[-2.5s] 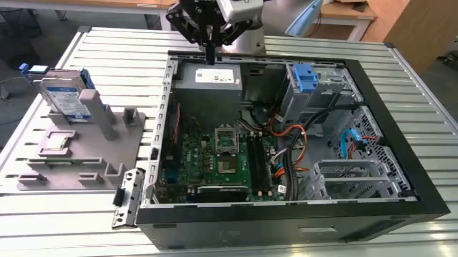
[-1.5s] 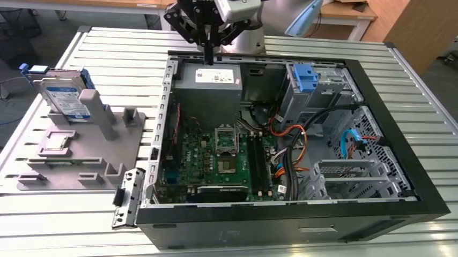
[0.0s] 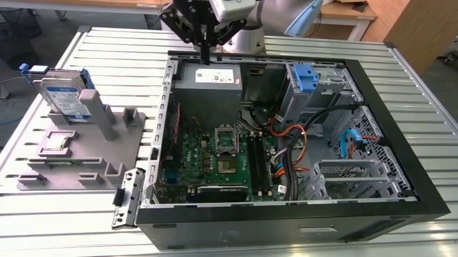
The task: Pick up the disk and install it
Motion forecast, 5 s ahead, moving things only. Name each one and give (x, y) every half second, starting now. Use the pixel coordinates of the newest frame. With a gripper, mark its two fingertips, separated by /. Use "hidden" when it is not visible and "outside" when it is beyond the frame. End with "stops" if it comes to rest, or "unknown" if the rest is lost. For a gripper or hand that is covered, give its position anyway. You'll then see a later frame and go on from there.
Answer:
gripper: (203, 66)/(203, 66) (202, 66)/(202, 66) (202, 66)/(202, 66) (201, 66)/(201, 66) (198, 66)/(198, 66) (195, 66)/(195, 66) (192, 66)/(192, 66) (191, 66)/(191, 66) stops

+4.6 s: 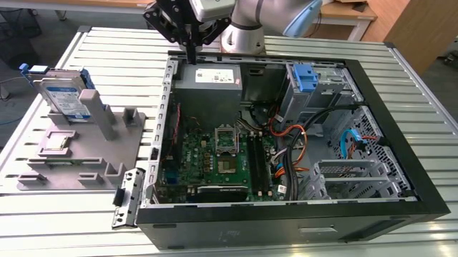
gripper: (190, 66)/(190, 66) (187, 66)/(187, 66) (184, 67)/(184, 67) (184, 67)/(184, 67) (183, 67)/(183, 67) (179, 67)/(179, 67) (175, 67)/(175, 67) (171, 67)/(171, 67) (167, 67)/(167, 67) stops

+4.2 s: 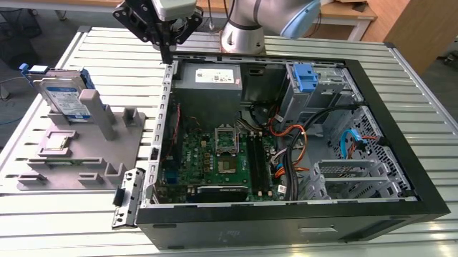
gripper: (166, 67)/(166, 67) (165, 67)/(165, 67) (164, 67)/(164, 67) (163, 67)/(163, 67) (163, 67)/(162, 67) (161, 68)/(161, 68) (161, 68)/(161, 68) (161, 68)/(161, 68) (159, 68)/(159, 68) (155, 68)/(155, 68) (153, 68)/(153, 68)

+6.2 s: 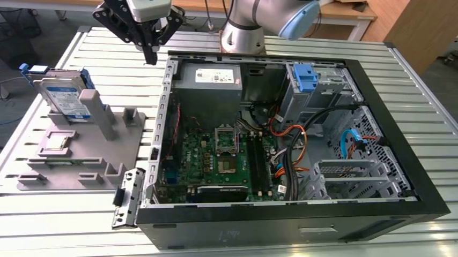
gripper: (150, 69)/(150, 69) (150, 69)/(149, 69) (147, 69)/(147, 69) (143, 70)/(142, 70) (137, 70)/(137, 70) (131, 71)/(131, 71) (123, 71)/(123, 71) (114, 71)/(114, 71) (107, 71)/(107, 71) (100, 72)/(99, 72) (96, 72)/(95, 72)

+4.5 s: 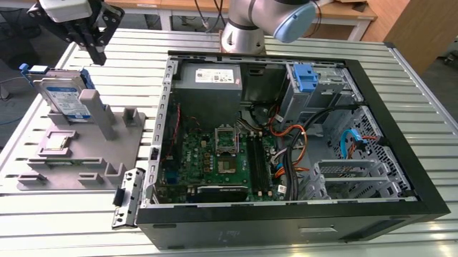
gripper: (100, 72)/(99, 72) (96, 72)/(95, 72) (95, 72)/(95, 72) (95, 72)/(95, 72) (95, 72)/(95, 72) (95, 72)/(95, 72) (90, 72)/(90, 72) (84, 72)/(84, 72) (77, 73)/(77, 73) (71, 73)/(71, 73) (68, 75)/(67, 75)

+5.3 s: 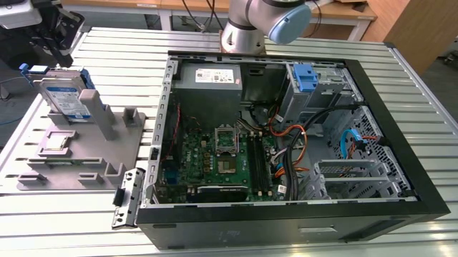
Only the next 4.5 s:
gripper: (67, 75)/(67, 75) (67, 75)/(67, 75) (65, 76)/(65, 76) (65, 76)/(65, 76) (62, 75)/(62, 75) (55, 74)/(55, 74) (52, 76)/(52, 76) stops

